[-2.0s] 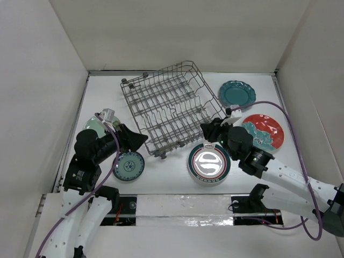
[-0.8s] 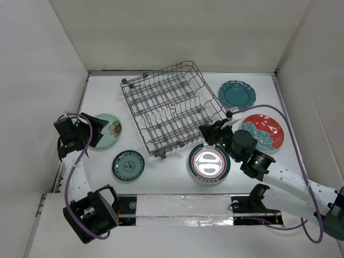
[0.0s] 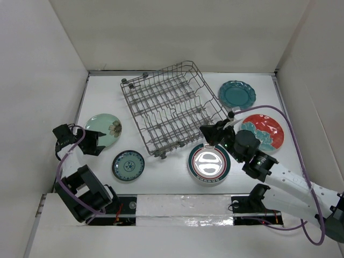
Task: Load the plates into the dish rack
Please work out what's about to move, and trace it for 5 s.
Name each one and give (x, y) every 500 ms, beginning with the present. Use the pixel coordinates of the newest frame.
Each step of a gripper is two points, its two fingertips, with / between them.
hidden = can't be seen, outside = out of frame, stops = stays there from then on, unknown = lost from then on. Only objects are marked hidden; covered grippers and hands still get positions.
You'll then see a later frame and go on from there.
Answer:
robot's left gripper: (103, 145)/(104, 136) (108, 147)/(108, 139) (111, 148)/(111, 140) (117, 148)/(117, 141) (120, 147)/(119, 141) (116, 139)/(116, 129) (105, 111)/(105, 111) (113, 112)/(115, 112) (116, 120)/(124, 127) (120, 130)/(128, 138) (121, 133)/(129, 141)
robot's right gripper: (201, 126)/(203, 125) (202, 125)/(204, 125) (200, 127)/(202, 126) (197, 129)/(199, 128) (195, 131)/(196, 130) (193, 132)/(195, 131) (181, 141)/(181, 141) (135, 134)/(140, 131) (117, 126)/(127, 124) (118, 134)/(129, 133) (116, 136)/(122, 136)

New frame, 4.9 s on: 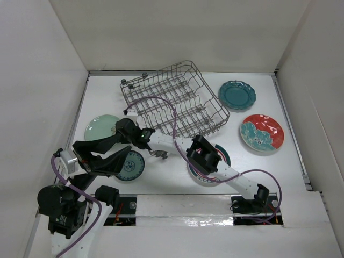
pale green flower plate: (103, 132) (96, 136) (98, 139) (92, 136) (138, 98) (189, 71) (206, 70) (209, 76) (201, 84) (197, 88) (195, 90)
robot's left gripper: (121, 133)/(129, 141) (123, 133)/(131, 142) (125, 134)/(132, 142) (120, 137)/(127, 145) (117, 138)/(125, 146) (125, 135)/(132, 142) (129, 135)/(136, 142) (130, 135)/(137, 141) (131, 135)/(137, 141) stops
robot's right gripper: (116, 136)/(124, 136) (116, 136)/(117, 136) (115, 136)/(116, 136) (111, 131)/(111, 131) (144, 98)/(144, 98) (208, 70)/(209, 71) (224, 67)/(225, 67) (224, 69)/(224, 69) (211, 73)/(212, 73) (201, 77)/(202, 76) (201, 79)/(203, 78)

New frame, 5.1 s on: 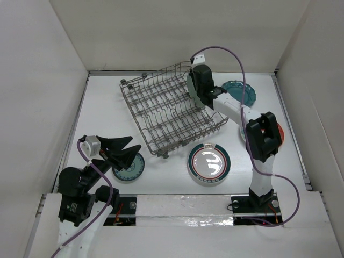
small blue patterned plate: (128, 166) (128, 166) (128, 166) (128, 166) (128, 166) (126, 168) (129, 167) (153, 120) (184, 84) hidden hidden
robot's left gripper: (133, 136)/(139, 141) (133, 136)/(139, 141) (134, 142)/(134, 142) (132, 145)/(139, 151) stops
robot's right gripper: (201, 78)/(205, 77) (202, 70)/(216, 70) (168, 129)/(168, 129) (147, 173)/(158, 171) (139, 172)/(147, 173) (142, 169)/(142, 169) (144, 167)/(144, 167) (172, 120)/(172, 120) (200, 87)/(200, 87) (198, 94)/(198, 94) (191, 99)/(202, 97)

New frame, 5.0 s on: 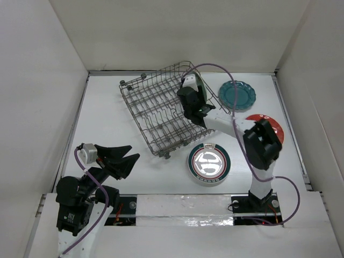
white plate with green and red rim: (209, 163) (209, 163) (207, 163) (195, 164) (185, 168) (172, 168) (179, 95) (181, 95) stops
robot's right gripper: (191, 99)/(202, 97) (230, 132)/(236, 135) (216, 151)/(224, 155) (212, 162)/(215, 163) (206, 163)/(206, 163) (188, 155)/(188, 155) (193, 88)/(193, 88) (194, 84)/(194, 84) (188, 92)/(189, 92) (185, 90)/(198, 89) (264, 117)/(269, 124)

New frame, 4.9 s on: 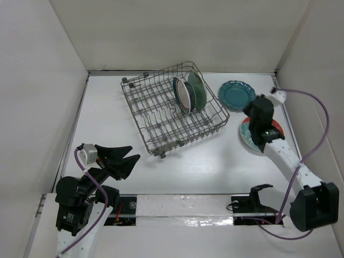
red plate with teal flower: (262, 133) (262, 133) (261, 131) (263, 127) (226, 84) (193, 90) (173, 98) (170, 98) stops
robot's right gripper: (250, 101)/(251, 101) (284, 133)/(288, 146) (272, 141)/(272, 144) (277, 135)/(277, 135) (257, 87)/(258, 87) (181, 75)/(182, 75) (180, 82)/(181, 81) (173, 86)/(176, 85) (188, 78)/(190, 77) (258, 99)/(264, 107) (243, 98)/(244, 101)

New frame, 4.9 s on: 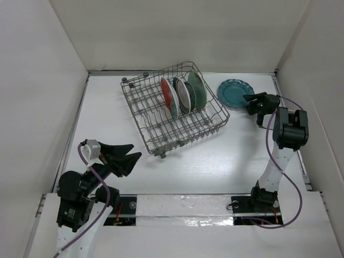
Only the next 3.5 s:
teal scalloped plate: (235, 94) (244, 81) (198, 70) (154, 84) hidden hidden hidden (160, 101)
robot's right gripper: (244, 96)/(245, 103) (249, 102)/(249, 103) (216, 50)/(217, 51) (162, 84)/(163, 84) (165, 88)/(165, 88) (162, 97)/(163, 97) (157, 103)/(171, 99) (192, 100)/(211, 100)

